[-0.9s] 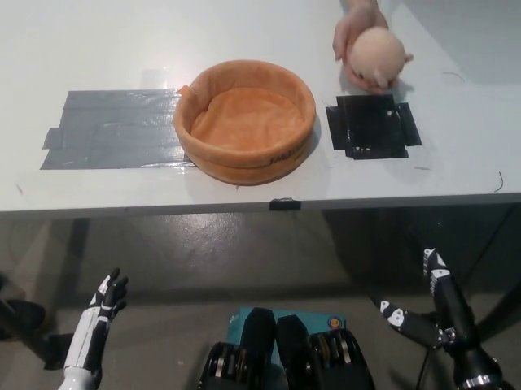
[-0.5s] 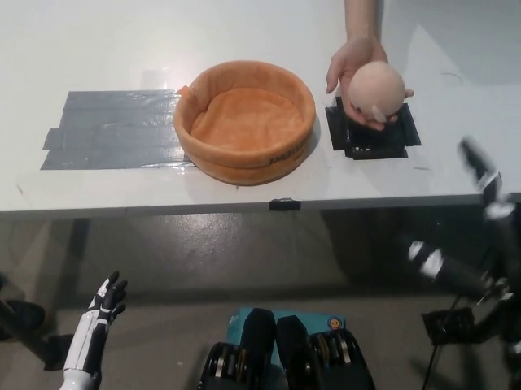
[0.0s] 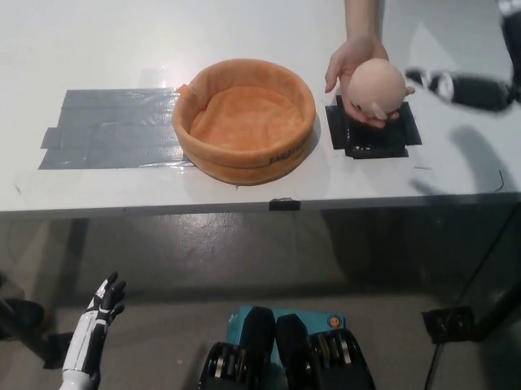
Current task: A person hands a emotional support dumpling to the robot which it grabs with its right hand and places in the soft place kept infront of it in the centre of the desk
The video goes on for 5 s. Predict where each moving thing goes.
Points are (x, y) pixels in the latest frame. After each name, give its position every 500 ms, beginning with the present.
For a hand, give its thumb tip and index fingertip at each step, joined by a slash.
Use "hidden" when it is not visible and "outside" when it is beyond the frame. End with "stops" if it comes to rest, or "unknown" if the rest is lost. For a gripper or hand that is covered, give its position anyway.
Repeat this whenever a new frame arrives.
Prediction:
pale pink plush dumpling: (377, 88) (379, 72) (374, 72) (373, 77) (375, 66) (375, 27) (358, 14) (268, 5) (232, 32) (235, 63) (274, 103)
left robot hand: (109, 288)/(115, 274) (108, 283)/(113, 267) (108, 285)/(114, 270) (109, 282)/(114, 266) (110, 277)/(115, 261) (111, 273)/(115, 257) (112, 272)/(116, 256) (112, 269)/(116, 253) (113, 264)/(118, 248) (115, 258)/(120, 241) (116, 253)/(122, 236)
right robot hand: (406, 74)/(484, 0) (363, 29)/(423, 0) (357, 84)/(381, 24) (357, 112)/(374, 45) (355, 88)/(391, 42) (352, 43)/(397, 7) (338, 15)/(378, 0) (254, 8)/(293, 0) (219, 51)/(255, 16) (229, 91)/(234, 30) (239, 113)/(236, 41)
human hand: (327, 91)/(365, 123) (327, 78)/(364, 106) (321, 77)/(355, 105) (324, 81)/(355, 113) (339, 79)/(348, 115) (324, 54)/(338, 98) outside outside outside outside outside

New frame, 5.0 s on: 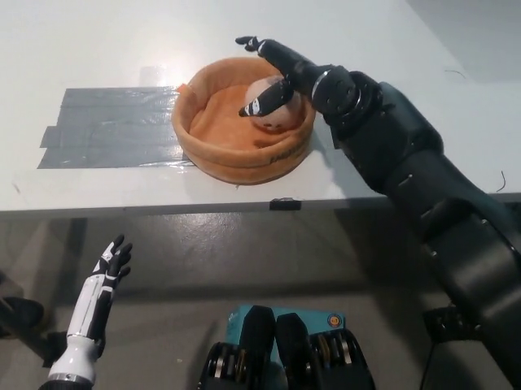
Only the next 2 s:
left robot hand: (116, 253)/(122, 236) (117, 253)/(123, 237) (118, 258)/(123, 241) (117, 275)/(122, 261) (123, 296)/(127, 281)
right robot hand: (239, 113)/(236, 41) (243, 30)/(273, 0) (314, 121)/(328, 19) (378, 268)/(409, 173) (383, 307)/(419, 253)

